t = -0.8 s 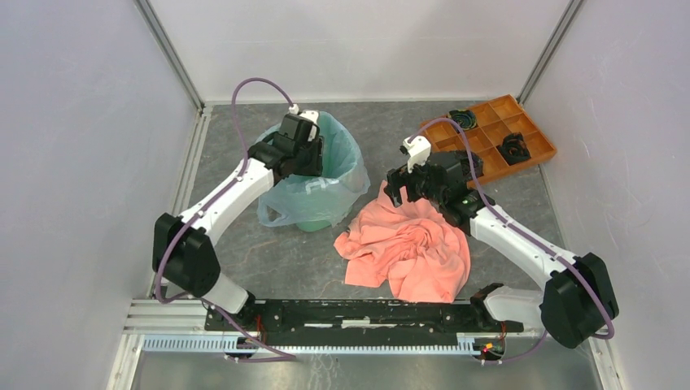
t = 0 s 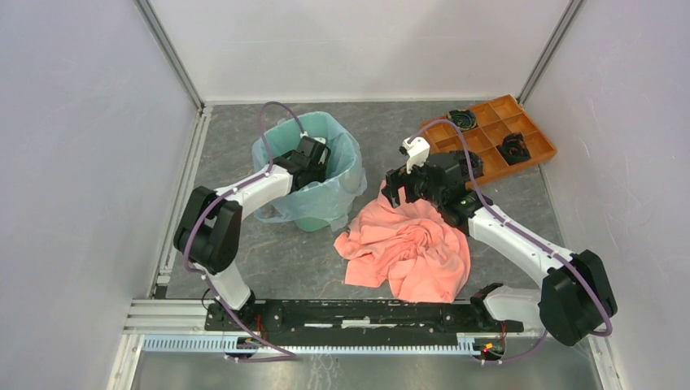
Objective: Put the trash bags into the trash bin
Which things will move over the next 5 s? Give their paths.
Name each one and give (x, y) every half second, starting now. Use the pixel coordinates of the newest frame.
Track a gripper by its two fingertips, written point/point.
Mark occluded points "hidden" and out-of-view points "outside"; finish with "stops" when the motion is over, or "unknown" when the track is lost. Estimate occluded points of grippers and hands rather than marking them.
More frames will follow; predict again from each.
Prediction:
green bin with translucent bag liner: (313, 170) (313, 170) (313, 170) (313, 170) (313, 170) (300, 164) (276, 149) (251, 133) (226, 116) stops
robot's left gripper: (313, 191)/(322, 192) (311, 180)/(324, 181) (313, 194)/(326, 195) (304, 173)/(329, 174) (294, 146)/(324, 148) (250, 146)/(283, 153) (231, 157)/(264, 165) (225, 155)/(259, 164) (237, 152)/(271, 157) (221, 145)/(257, 145) (205, 139)/(243, 138)
robot's right gripper: (383, 190)/(405, 177) (380, 192)/(402, 179) (380, 193)/(402, 180) (372, 205)/(393, 189) (354, 223)/(372, 203) (335, 213)/(351, 191) (260, 166)/(283, 150) (254, 160)/(278, 150) (328, 168)/(357, 152) (428, 149)/(470, 135) (445, 146)/(490, 133)

